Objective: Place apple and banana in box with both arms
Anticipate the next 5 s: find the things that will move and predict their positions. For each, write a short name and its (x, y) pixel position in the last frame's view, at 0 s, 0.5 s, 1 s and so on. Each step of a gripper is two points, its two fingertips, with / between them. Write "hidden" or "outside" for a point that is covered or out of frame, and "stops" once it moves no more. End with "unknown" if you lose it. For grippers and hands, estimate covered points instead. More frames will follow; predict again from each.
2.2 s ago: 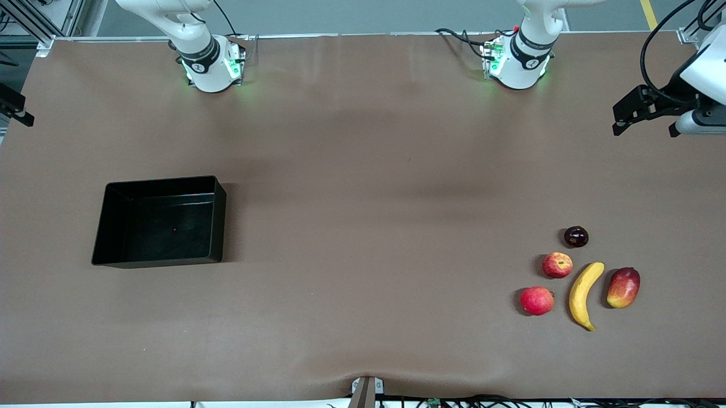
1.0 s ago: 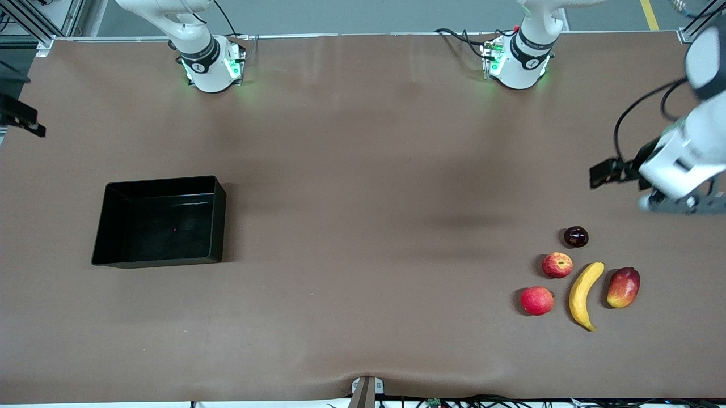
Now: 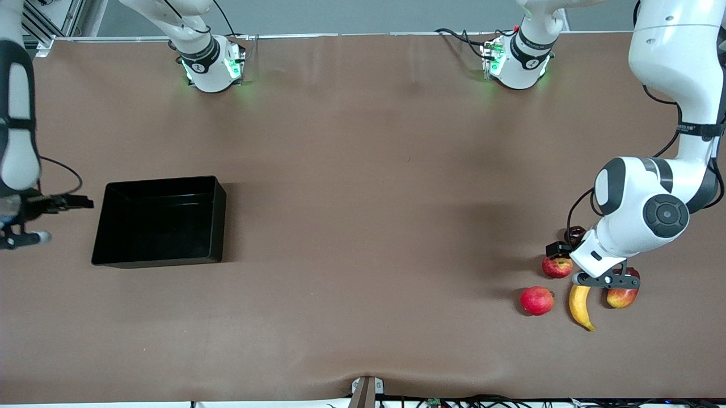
black box: (160, 222) (160, 222) (162, 214) (168, 209) (201, 209) (246, 209) (300, 210) (359, 218) (392, 229) stops
red-yellow apple: (557, 265) (557, 265) (557, 265) (557, 265) (557, 265) (559, 266) (563, 266) (561, 262) (550, 258) (535, 253) (496, 241)
robot's left gripper: (552, 257)/(587, 259) (560, 265)/(594, 267) (550, 266)/(583, 267) (545, 267)/(577, 269) (542, 267)/(574, 269) (546, 268)/(570, 269) (554, 267)/(580, 269) (552, 264)/(578, 266) (539, 260)/(565, 261) (524, 256)/(550, 255) (483, 244)/(509, 242)
robot's right gripper: (56, 209)/(89, 204) (88, 221)/(107, 216) (101, 217)/(103, 217) (107, 212)/(109, 211) (134, 212)/(136, 212) (189, 211)/(190, 210) (237, 211)/(238, 211) (304, 209)/(306, 209) (341, 210)/(343, 210) (321, 213)/(346, 217) (230, 219)/(268, 223)

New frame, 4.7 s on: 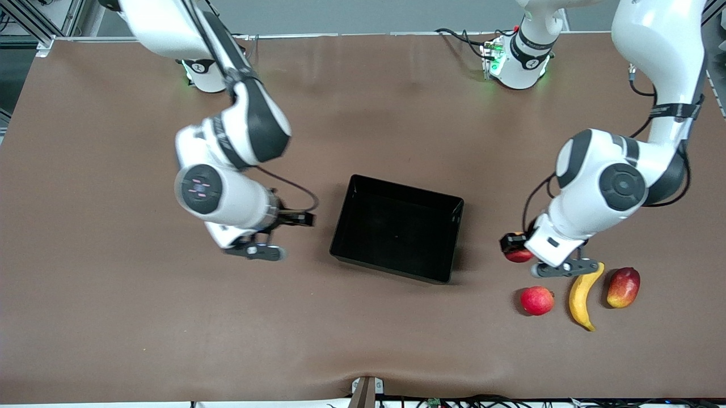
red-yellow apple: (520, 248) (476, 235) (450, 226) (430, 220) (417, 219) hidden hidden hidden (419, 220) stops
robot's left gripper: (506, 251)/(533, 249) (464, 238)/(490, 234) (437, 228)/(462, 224) (418, 222)/(443, 218) (402, 220)/(425, 215) (408, 223)/(431, 220) (407, 221)/(430, 220) (409, 227)/(441, 225) (461, 243)/(498, 240) (531, 259)/(567, 269) (555, 278)/(587, 294)
robot's right gripper: (273, 218)/(308, 222) (187, 217)/(225, 225) (96, 186)/(135, 194) (36, 159)/(79, 158) outside/(43, 140) outside/(46, 142) (0, 143)/(49, 141) stops

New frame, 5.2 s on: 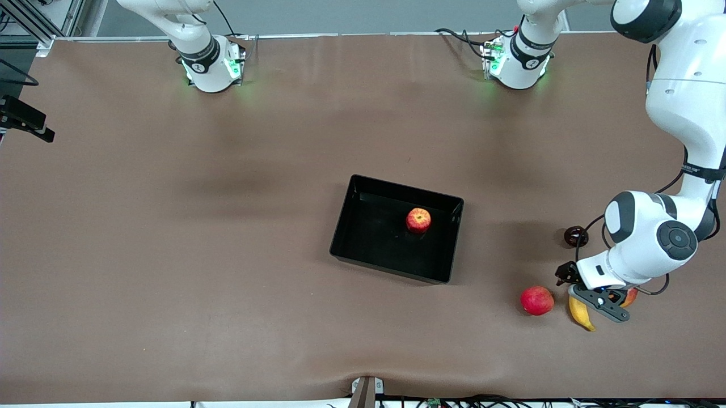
yellow banana: (583, 295) (583, 295) (583, 293) (584, 285) (556, 265) (489, 245) (422, 225) (384, 216) (381, 221) (380, 224) (381, 227)
robot's left gripper: (559, 284)/(591, 302) (565, 287)/(593, 304) (571, 292)/(582, 299) (583, 277)/(595, 285) (545, 253)/(558, 260) (446, 217)/(459, 222) (384, 200)/(396, 204) (373, 213)/(385, 217) (368, 218)/(380, 222) (368, 223)/(378, 227) (367, 225)/(380, 229)

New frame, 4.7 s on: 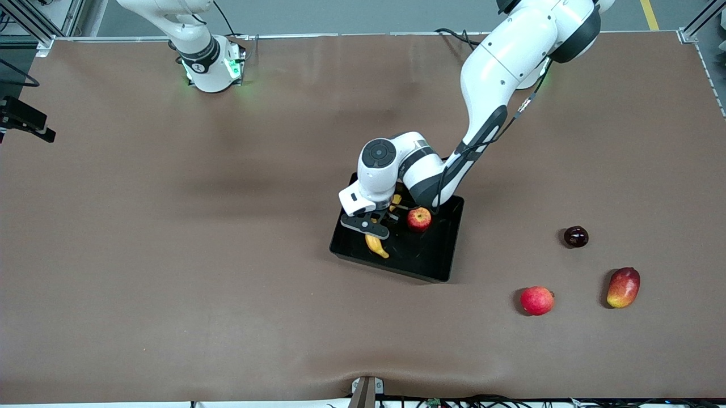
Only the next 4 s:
robot's left gripper: (368, 224)/(378, 227) (362, 227)/(384, 234) (393, 244)/(428, 248) (473, 245)/(516, 242) (541, 217)/(588, 212) (571, 182)/(620, 181) (597, 153)/(646, 156) (592, 146)/(641, 148) (600, 141)/(649, 142)

